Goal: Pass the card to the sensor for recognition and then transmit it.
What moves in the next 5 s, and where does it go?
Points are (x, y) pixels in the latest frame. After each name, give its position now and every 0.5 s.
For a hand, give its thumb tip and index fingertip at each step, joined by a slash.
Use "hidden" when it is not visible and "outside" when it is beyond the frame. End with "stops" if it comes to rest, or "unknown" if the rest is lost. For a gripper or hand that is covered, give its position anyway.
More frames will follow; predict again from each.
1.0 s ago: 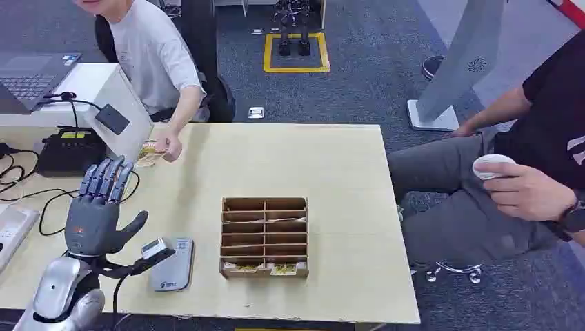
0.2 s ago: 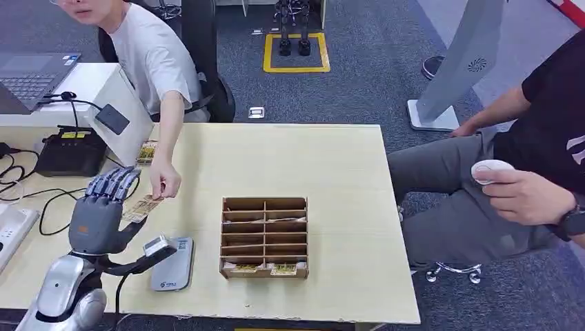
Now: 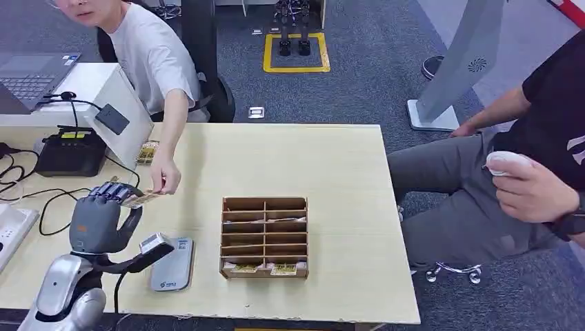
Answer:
gold patterned card: (140, 198) (164, 211) (157, 237) (155, 249) (156, 255) (159, 260) (164, 257) (155, 231) (136, 184) (134, 160) (144, 153)
white handheld controller: (510, 166) (509, 180) (497, 213) (489, 214) (483, 205) (475, 202) (474, 199) (473, 166) (451, 145) (444, 139) (492, 128)
left robot hand: (139, 207)/(141, 192) (156, 214)/(157, 201) (148, 239)/(149, 225) (146, 249)/(147, 235) (148, 255)/(148, 241) (150, 258)/(149, 244) (153, 256)/(156, 242) (145, 232)/(144, 219) (130, 186)/(121, 176) (129, 163)/(123, 153) (133, 166)/(130, 130)
human hand (person in white shirt) on the left: (156, 191)/(164, 193) (146, 154)/(142, 171) (142, 149)/(144, 161) (143, 148)/(148, 158) (144, 146)/(149, 157) (146, 141)/(150, 153) (151, 132)/(147, 146) (151, 132)/(146, 146) (150, 134)/(145, 146) (149, 145)/(142, 155) (155, 148)/(154, 155)
human hand (with wristwatch) on the right: (488, 164)/(494, 180) (504, 170)/(485, 183) (493, 200)/(473, 213) (485, 201)/(466, 214) (480, 194)/(462, 206) (473, 191)/(455, 204) (471, 187)/(452, 200) (476, 154)/(448, 165) (461, 137)/(428, 143) (455, 133)/(422, 136) (500, 121)/(469, 125)

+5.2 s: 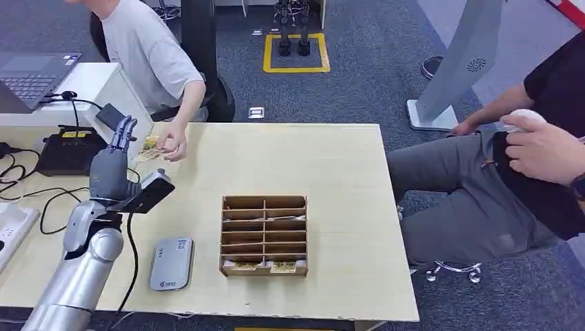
yellow printed card: (243, 269) (243, 269) (243, 269) (243, 269) (243, 269) (243, 269) (233, 258) (220, 244) (189, 208) (112, 112) (122, 126)
brown slotted card organizer: (264, 237) (264, 237) (264, 237) (264, 237) (264, 237) (264, 237) (263, 241) (261, 246) stops
white handheld controller: (526, 123) (566, 132) (546, 139) (523, 141) (516, 146) (514, 149) (525, 128) (540, 101) (525, 86) (420, 116) (425, 122)
left robot hand: (136, 174)/(133, 120) (191, 233)/(193, 177) (213, 286)/(236, 240) (230, 288)/(256, 245) (231, 285)/(256, 240) (230, 289)/(254, 243) (223, 267)/(242, 233) (215, 238)/(228, 220) (187, 193)/(193, 185) (105, 107)/(106, 93) (115, 123)/(117, 109)
human hand (person in white shirt) on the left: (159, 147)/(163, 153) (151, 133)/(154, 143) (148, 138)/(152, 150) (145, 139)/(138, 156) (142, 142)/(139, 159) (140, 141)/(138, 156) (141, 141)/(139, 156) (142, 141)/(140, 156) (140, 136)/(139, 150) (128, 118)/(130, 127) (123, 133)/(121, 139)
human hand (with wristwatch) on the right: (532, 115)/(502, 119) (572, 122)/(542, 128) (553, 129)/(524, 135) (531, 134)/(503, 139) (523, 140)/(496, 145) (522, 143)/(495, 148) (534, 119)/(506, 126) (550, 88)/(518, 99) (536, 72)/(503, 85) (431, 107)/(401, 120) (437, 112)/(406, 123)
human hand (bare wrist, person in black shirt) on the right: (459, 134)/(449, 135) (456, 134)/(446, 135) (456, 134)/(446, 135) (456, 134)/(446, 135) (455, 134)/(445, 135) (455, 134)/(445, 135) (456, 134)/(446, 136) (457, 134)/(447, 136) (460, 132)/(450, 135) (469, 124)/(458, 129) (468, 124)/(457, 129)

